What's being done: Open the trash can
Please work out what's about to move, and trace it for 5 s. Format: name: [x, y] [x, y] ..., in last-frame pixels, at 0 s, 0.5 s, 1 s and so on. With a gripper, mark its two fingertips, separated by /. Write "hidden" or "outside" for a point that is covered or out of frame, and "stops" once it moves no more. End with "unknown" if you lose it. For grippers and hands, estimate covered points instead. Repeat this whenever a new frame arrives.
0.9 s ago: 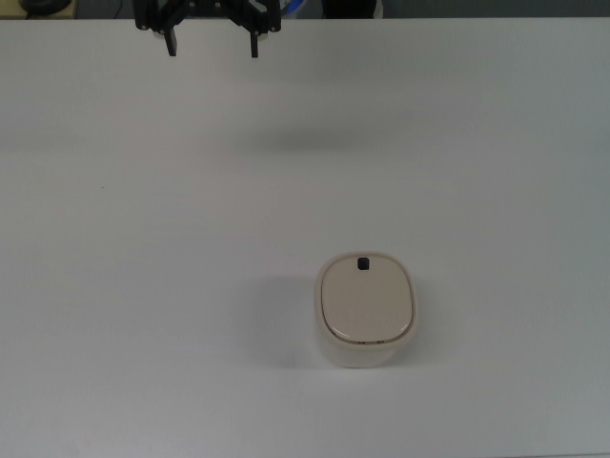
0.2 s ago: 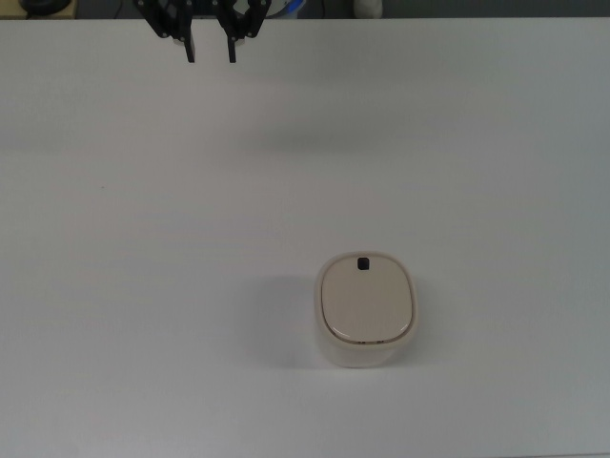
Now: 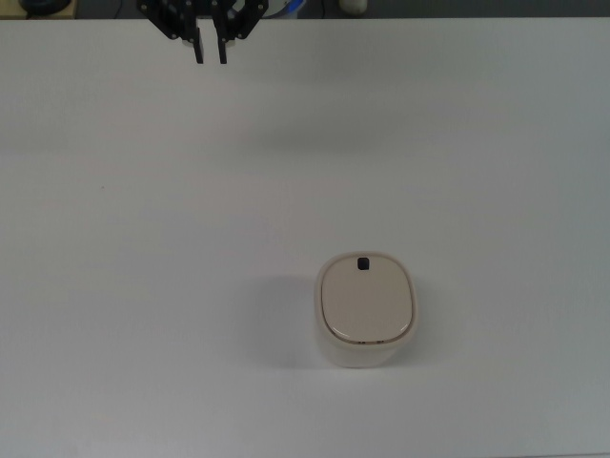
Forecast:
gripper: [202, 59]/[224, 59] [214, 64]/[215, 64] [270, 153]/[271, 153] [319, 221]/[320, 221] [358, 258]/[358, 258] [368, 269]/[368, 269] [370, 266]/[370, 266] [317, 175]/[318, 175] [272, 105]/[272, 105] [245, 99]/[246, 99] [217, 95]/[251, 94]

